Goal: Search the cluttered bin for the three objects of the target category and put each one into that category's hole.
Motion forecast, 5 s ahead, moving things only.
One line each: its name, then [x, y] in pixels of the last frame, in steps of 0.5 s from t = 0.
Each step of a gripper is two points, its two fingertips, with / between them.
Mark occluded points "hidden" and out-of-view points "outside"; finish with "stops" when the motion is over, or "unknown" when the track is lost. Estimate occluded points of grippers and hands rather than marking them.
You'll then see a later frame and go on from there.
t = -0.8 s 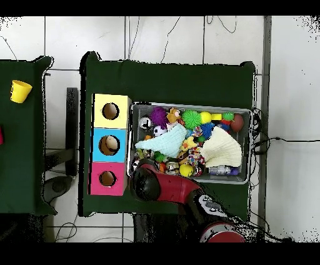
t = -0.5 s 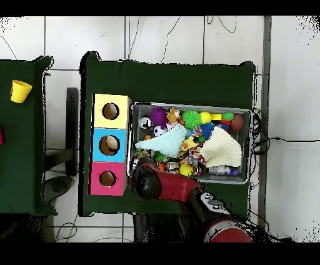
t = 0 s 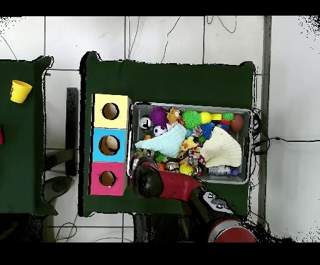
shiny silver ball: [139, 164] [139, 164] [138, 165] [138, 165] [138, 161] hidden hidden hidden hidden hidden [108, 141]
gripper: [139, 157]/[148, 158] [140, 161]/[144, 161] [141, 162]/[143, 162] [142, 163]/[144, 163] [144, 161]/[146, 161] [144, 149]/[146, 149] [136, 148]/[138, 148] [131, 139]/[133, 139] [121, 136]/[123, 136] [113, 129]/[115, 129] [114, 136]/[116, 136]

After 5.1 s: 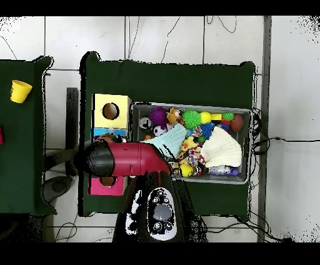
gripper: [114, 137]/[117, 137] [114, 139]/[117, 139] [114, 139]/[117, 140] [115, 149]/[125, 150] [115, 149]/[125, 150] [116, 148]/[126, 149] [115, 148]/[126, 149] [114, 150]/[125, 150] [113, 155]/[123, 156] [116, 151]/[127, 153] [126, 147]/[136, 149]

